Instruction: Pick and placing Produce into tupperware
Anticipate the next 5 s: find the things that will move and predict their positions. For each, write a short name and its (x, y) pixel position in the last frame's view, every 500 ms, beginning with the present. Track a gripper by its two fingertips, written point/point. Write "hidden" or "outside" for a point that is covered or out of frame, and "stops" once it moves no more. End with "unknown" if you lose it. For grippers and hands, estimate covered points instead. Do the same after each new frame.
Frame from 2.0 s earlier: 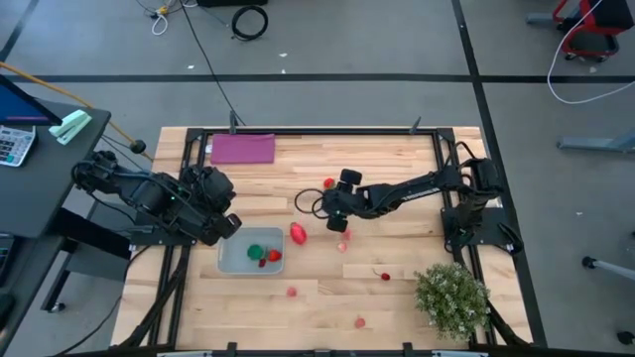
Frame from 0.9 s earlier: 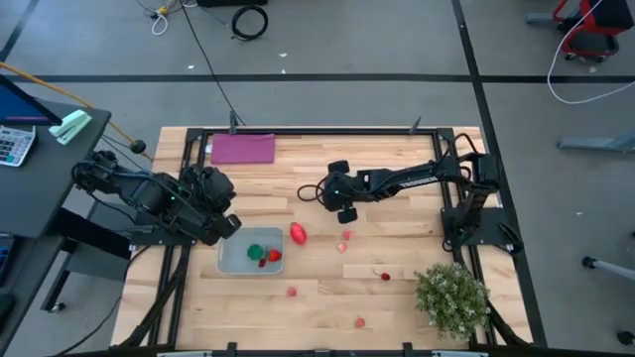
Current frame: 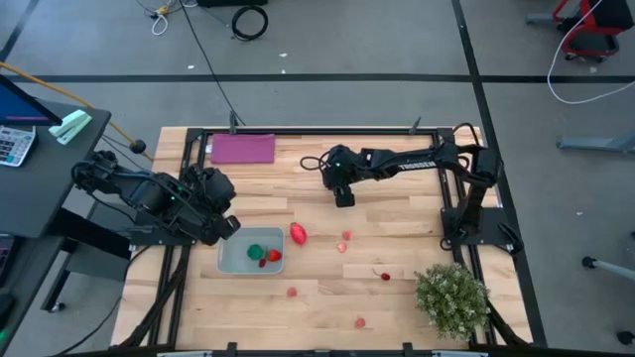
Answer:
red strawberry: hidden hidden hidden hidden hidden hidden hidden (280, 238) (259, 249) hidden hidden
robot's right gripper: (328, 189)/(327, 175) (327, 187)/(327, 173) (334, 184)/(334, 170) (340, 182)/(343, 169) (344, 184)/(347, 172) (341, 189)/(343, 181) (303, 223)/(304, 213) (280, 242)/(280, 231) (257, 256)/(256, 245) (264, 256)/(263, 242) (272, 241)/(271, 224)

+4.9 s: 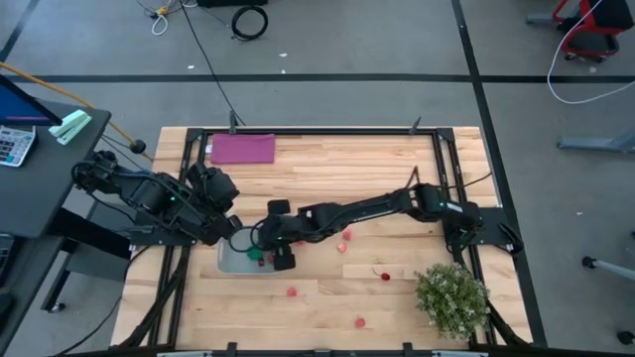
robot's right gripper: (266, 246)/(264, 230) (308, 223)/(311, 208) (310, 232)/(315, 219) (299, 239)/(305, 223) (297, 233)/(306, 219) (294, 238)/(303, 224) (293, 240)/(302, 226) (291, 237)/(299, 223) (292, 236)/(298, 224) (298, 236)/(305, 223) (282, 240)/(288, 225)

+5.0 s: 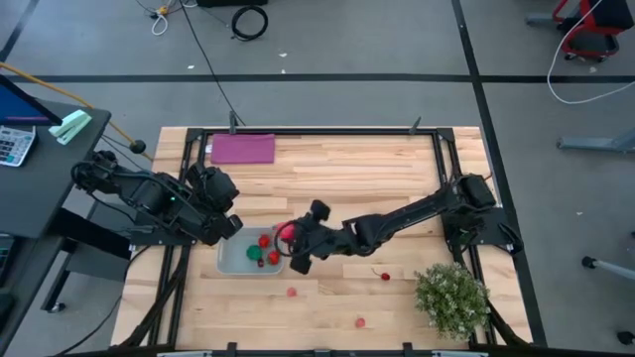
large pink-red oval fruit: (288, 232) (281, 239) (274, 245) (270, 249) stops
robot's right gripper: (282, 240)/(288, 225) (265, 255)/(268, 239) (267, 256)/(271, 238) (295, 249)/(297, 232) (338, 257)/(343, 240) (369, 268)/(376, 254) (373, 275)/(380, 261) (369, 274)/(376, 260) (369, 271)/(377, 259) (368, 265)/(368, 264) (363, 260)/(363, 259)

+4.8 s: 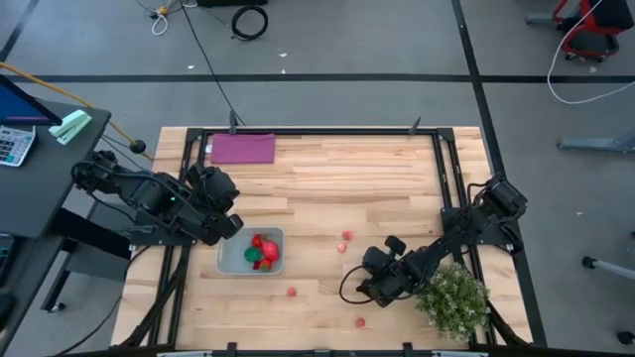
robot's right gripper: (367, 262)/(367, 262) (341, 259)/(341, 259) (298, 237)/(298, 237) (252, 251)/(252, 251) (245, 253)/(245, 253) (250, 252)/(251, 246) (302, 245)/(303, 238) (345, 266)/(346, 259) (341, 254)/(343, 244) stops

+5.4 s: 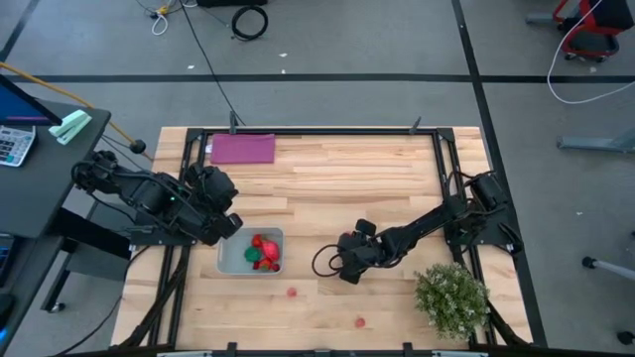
pale pink raspberry: hidden hidden hidden hidden (282, 252) (258, 265) hidden (265, 254) stops
robot's left gripper: (237, 191)/(238, 192) (237, 191)/(237, 192) (237, 192)/(237, 192) (237, 192)/(238, 192) (237, 191)/(238, 193) (237, 191)/(238, 193) (238, 192)/(239, 193) (261, 244)/(262, 245) (286, 297)/(285, 303) (289, 288)/(288, 301) (291, 285)/(291, 296)
robot's right gripper: (341, 254)/(345, 243) (346, 258)/(350, 247) (349, 261)/(352, 254) (323, 259)/(324, 255) (273, 254)/(274, 250) (257, 266)/(257, 259) (273, 257)/(274, 244) (350, 261)/(354, 248) (372, 253)/(379, 242) stops

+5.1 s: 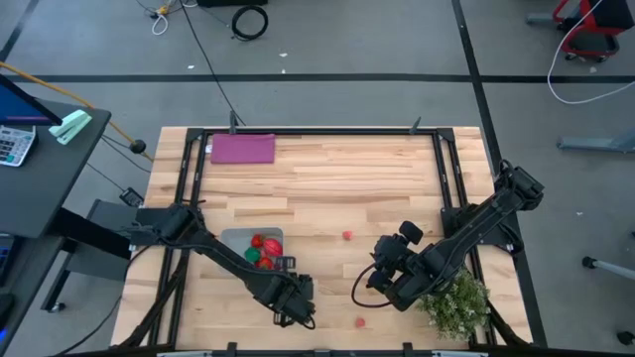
pink raspberry: (346, 235) (346, 235) (346, 235) (346, 235) (346, 235) (346, 235) (346, 235) (346, 235) (346, 235) (345, 234) (311, 238)
robot's left gripper: (292, 285)/(291, 294) (296, 284)/(296, 284) (276, 259)/(276, 260) (249, 250)/(250, 251) (241, 251)/(242, 255) (230, 241)/(235, 252) (233, 238)/(237, 249) (234, 236)/(238, 247) (234, 236)/(238, 247) (234, 236)/(238, 247) (260, 241)/(261, 250)
robot's right gripper: (371, 252)/(378, 241) (371, 252)/(378, 241) (371, 253)/(378, 242) (369, 254)/(376, 243) (369, 254)/(376, 243) (368, 253)/(374, 241) (352, 247)/(356, 236) (348, 238)/(353, 229) (345, 240)/(349, 231) (346, 237)/(349, 230) (308, 242)/(308, 238)

